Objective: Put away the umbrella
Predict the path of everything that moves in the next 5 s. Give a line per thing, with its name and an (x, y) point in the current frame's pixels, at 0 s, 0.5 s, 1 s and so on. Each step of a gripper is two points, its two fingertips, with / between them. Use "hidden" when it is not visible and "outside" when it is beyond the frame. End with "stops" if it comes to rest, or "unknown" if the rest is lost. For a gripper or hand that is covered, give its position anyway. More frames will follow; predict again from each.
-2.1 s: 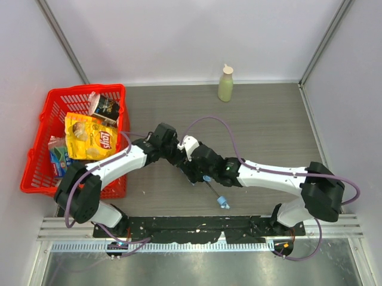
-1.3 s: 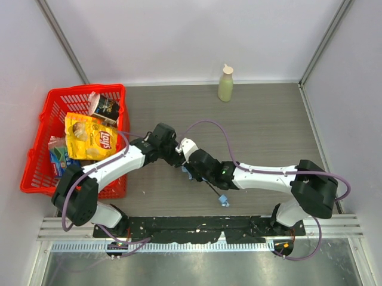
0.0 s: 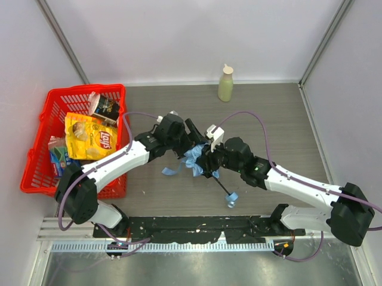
robot's left gripper: (194, 152)/(207, 141) (196, 150)/(201, 145) (197, 154)/(201, 149) (193, 157)/(197, 151) (189, 152)/(203, 139) (192, 153)/(206, 141) (201, 148)/(206, 143) (201, 155)/(207, 148) (197, 158)/(203, 151) (194, 157)/(202, 148) (197, 149)/(205, 142)
robot's right gripper: (195, 161)/(200, 156) (193, 162)/(199, 157) (190, 169)/(200, 161) (190, 168)/(196, 164) (194, 162)/(199, 159) (191, 157)/(195, 154) (191, 157)/(196, 155) (192, 167)/(205, 158) (194, 165)/(201, 159) (193, 162)/(199, 158) (193, 158)/(196, 155)

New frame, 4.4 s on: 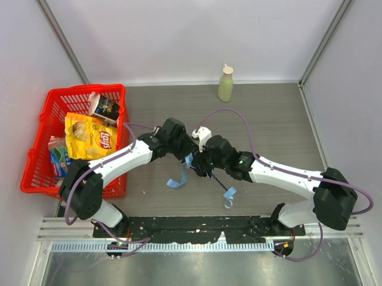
light blue folding umbrella: (202, 164) (203, 158) (202, 157) (199, 160) (197, 163) (201, 162) (201, 159) (200, 156) (197, 151) (195, 150) (192, 149)
robot's left gripper: (194, 157)/(201, 149) (196, 151)/(206, 141) (198, 146)/(204, 140) (193, 155)/(199, 149) (190, 157)/(196, 150) (190, 158)/(202, 146) (194, 151)/(201, 144) (188, 142)/(196, 136) (185, 137)/(193, 131) (183, 137)/(191, 131) (178, 129)/(188, 125)
robot's right gripper: (193, 163)/(199, 158) (193, 158)/(197, 155) (194, 156)/(198, 154) (187, 168)/(200, 157) (190, 162)/(195, 157) (192, 161)/(198, 156) (190, 159)/(194, 156) (200, 158)/(211, 152) (182, 154)/(188, 149) (178, 155)/(178, 155) (196, 146)/(196, 146)

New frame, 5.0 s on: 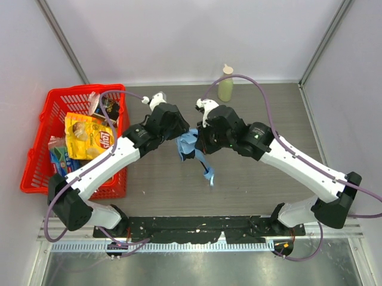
light blue folding umbrella: (192, 148) (192, 147) (195, 137) (200, 124) (194, 95) (185, 79) (184, 79) (182, 79) (184, 81) (186, 83) (192, 88)
robot's left gripper: (178, 128)/(187, 124) (176, 130)/(186, 126) (180, 127)/(189, 123) (189, 109)/(195, 104) (184, 64)/(186, 64) (169, 50)/(161, 54) (173, 52)/(161, 54) (174, 51)/(163, 53) (173, 51)/(160, 51) (176, 58)/(165, 56) (184, 70)/(177, 64)
robot's right gripper: (196, 147)/(196, 147) (195, 154)/(195, 154) (201, 148)/(201, 148) (198, 157)/(206, 154) (236, 123)/(250, 123) (227, 104)/(241, 102) (167, 132)/(160, 125) (156, 131)/(151, 127) (152, 136)/(146, 129) (150, 130)/(150, 130) (165, 124)/(165, 124)

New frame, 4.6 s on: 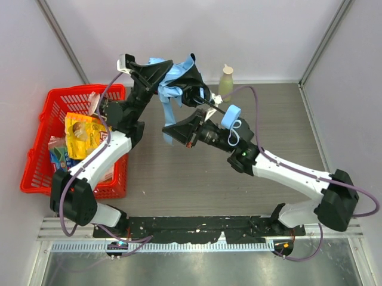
light blue folding umbrella: (186, 84) (195, 90) (201, 99) (207, 117) (214, 132) (217, 148) (218, 161) (212, 169) (206, 177) stops
robot's left gripper: (179, 63)/(170, 60) (191, 74)/(183, 67) (195, 86)/(189, 77) (206, 107)/(203, 97) (210, 124)/(211, 116) (208, 139)/(210, 133) (214, 147)/(218, 141) (204, 162)/(210, 158) (202, 168)/(208, 163) stops
robot's right gripper: (162, 129)/(162, 129) (171, 117)/(171, 117) (190, 109)/(190, 109) (206, 115)/(206, 115) (215, 121)/(215, 121) (217, 134)/(217, 134) (226, 147)/(226, 147) (228, 153)/(229, 153) (229, 158)/(234, 158) (227, 153)/(241, 159) (231, 164)/(237, 171)

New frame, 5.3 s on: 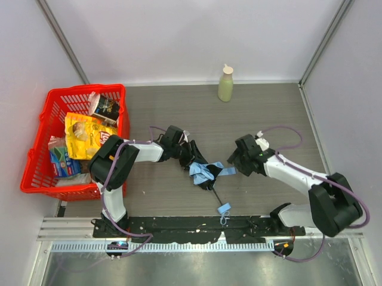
light blue folding umbrella: (206, 178) (206, 178) (206, 178) (205, 178) (203, 180) (199, 182) (198, 181) (199, 180) (201, 181) (203, 182) (205, 181)
robot's left gripper: (201, 169)/(207, 164) (201, 169)/(207, 164) (201, 169)/(207, 164) (201, 169)/(207, 165) (196, 170)/(203, 165) (195, 174)/(203, 169) (193, 174)/(201, 169) (193, 174)/(200, 168) (196, 175)/(203, 170) stops
robot's right gripper: (229, 162)/(239, 170) (226, 170)/(237, 173) (224, 172)/(232, 172) (227, 166)/(227, 166) (208, 159)/(208, 159) (188, 174)/(188, 174) (184, 174)/(185, 174) (186, 176)/(187, 175) (188, 193)/(192, 190) (191, 177)/(204, 170) (199, 184)/(213, 173)

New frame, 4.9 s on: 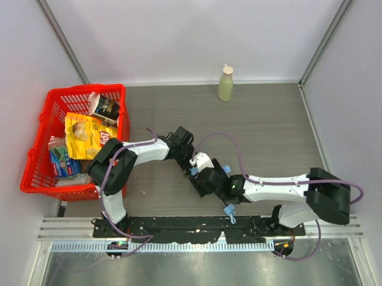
light blue folding umbrella: (205, 181) (205, 181) (204, 181) (205, 181) (207, 182) (207, 182) (206, 181) (207, 184) (205, 184) (210, 165) (215, 144)
robot's left gripper: (197, 174)/(204, 168) (196, 174)/(203, 168) (193, 174)/(207, 162) (192, 175)/(206, 163) (192, 177)/(206, 164) (193, 177)/(206, 164) (196, 175)/(208, 163) (198, 173)/(204, 168) (195, 170)/(202, 166) (202, 153)/(207, 148) (207, 132)/(210, 125)
robot's right gripper: (199, 184)/(213, 173) (201, 178)/(206, 175) (197, 181)/(203, 177) (198, 182)/(203, 179) (200, 184)/(205, 182) (200, 181)/(205, 179) (200, 180)/(204, 178) (200, 182)/(205, 180) (206, 172)/(220, 173) (232, 158)/(240, 171) (228, 161)/(227, 177)

